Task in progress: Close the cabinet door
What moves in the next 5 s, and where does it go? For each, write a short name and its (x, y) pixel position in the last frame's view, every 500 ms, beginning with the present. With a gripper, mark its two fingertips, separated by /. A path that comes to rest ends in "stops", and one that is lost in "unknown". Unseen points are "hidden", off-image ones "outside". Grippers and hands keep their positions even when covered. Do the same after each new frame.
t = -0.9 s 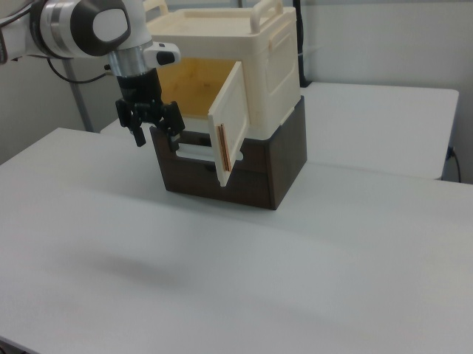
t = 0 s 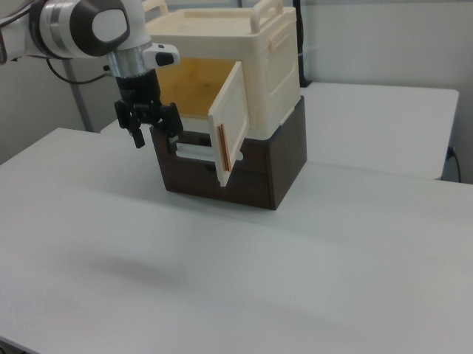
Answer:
cream cabinet door: (230, 122) (230, 122) (230, 122) (230, 122) (230, 122) (230, 122) (223, 119) (203, 112) (188, 104) (194, 96) (200, 90)
gripper: (173, 152)/(143, 147) (165, 156)/(153, 154) (160, 154)/(159, 154) (163, 121)/(163, 121) (176, 82)/(175, 82) (217, 67)/(216, 67) (246, 87)/(246, 87) (227, 104)/(227, 104) (173, 89)/(173, 89) (174, 88)/(173, 88) (173, 101)/(173, 101)

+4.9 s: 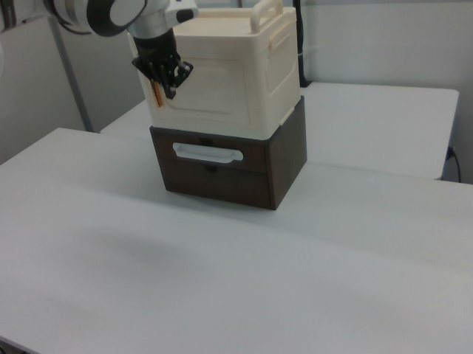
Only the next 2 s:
gripper: (172, 97)/(172, 97) (171, 132)/(170, 132) (167, 143)/(149, 143) (173, 141)/(140, 139) (171, 138)/(142, 135)

